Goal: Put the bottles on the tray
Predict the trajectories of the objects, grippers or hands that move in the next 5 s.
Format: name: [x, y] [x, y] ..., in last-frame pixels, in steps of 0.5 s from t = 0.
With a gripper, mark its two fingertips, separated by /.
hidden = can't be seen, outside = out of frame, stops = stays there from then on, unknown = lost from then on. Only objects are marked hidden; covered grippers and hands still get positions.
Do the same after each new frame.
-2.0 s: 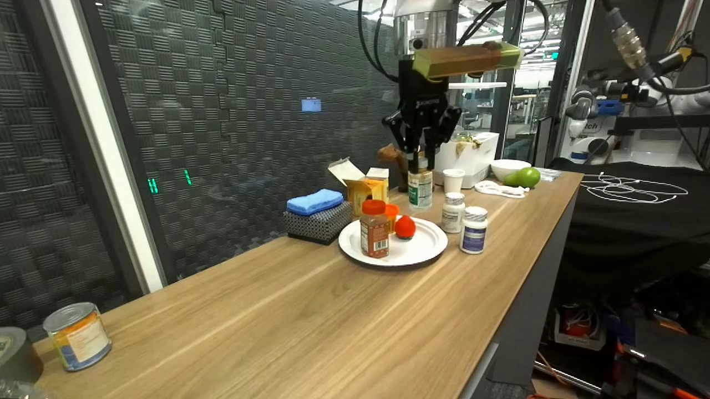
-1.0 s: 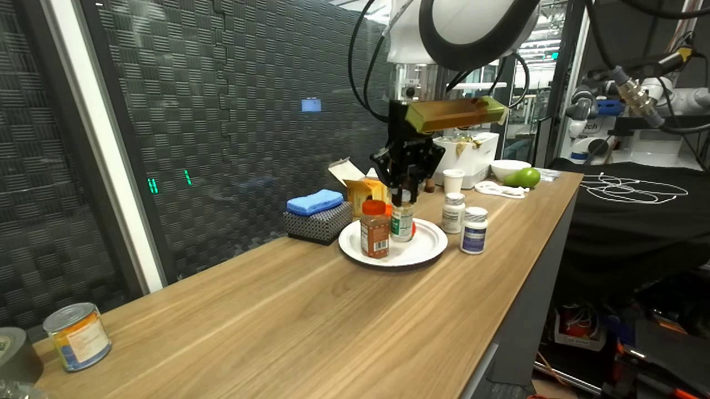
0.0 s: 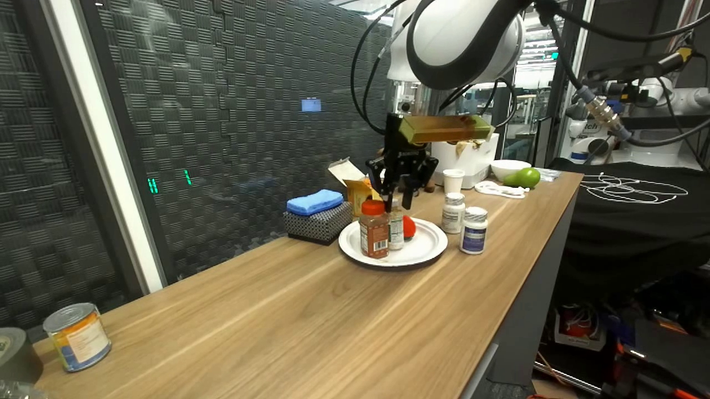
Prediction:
white pill bottle: [453, 213] [453, 213] [453, 213] [453, 213] [453, 213] [453, 213] [451, 213] [444, 212] [433, 208] [421, 203] [413, 212]
gripper: [405, 208]/[387, 211] [415, 194]/[377, 198] [434, 174]/[395, 176] [465, 186]/[426, 190] [477, 191]/[438, 196] [474, 196]/[436, 201] [463, 203]/[439, 206] [463, 201]/[445, 203] [460, 168]/[442, 171] [436, 180]/[418, 186] [423, 205]/[405, 211]

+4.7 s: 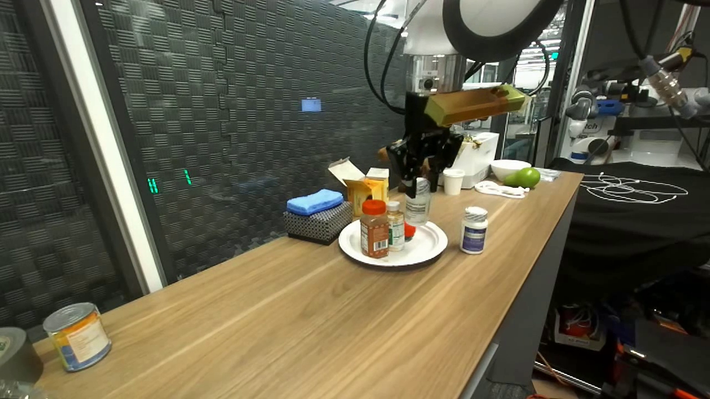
white pill bottle: [417, 202] [411, 218] [406, 234] stops
blue-label bottle: [474, 231] [474, 231] [474, 231] [474, 231] [474, 231] [474, 231] [474, 231] [474, 231] [476, 227] [475, 196] [444, 183]
gripper: [430, 190]/[412, 196] [421, 212]/[404, 218] [419, 225]/[401, 232] [442, 202]/[405, 211] [495, 200]/[451, 204] [509, 198]/[464, 198] [499, 209]/[456, 209] [487, 218]/[455, 218] [489, 220]/[468, 220] [489, 181]/[468, 182] [455, 171]/[435, 172]

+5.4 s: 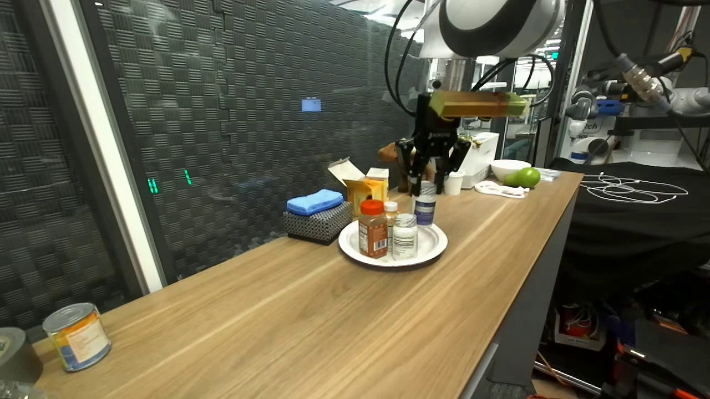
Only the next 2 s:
blue-label bottle: [424, 204] [416, 221] [417, 227] stops
gripper: [436, 193]/[417, 195] [426, 209]/[408, 211] [427, 216]/[409, 219] [435, 206]/[403, 212] [456, 163]/[420, 174]

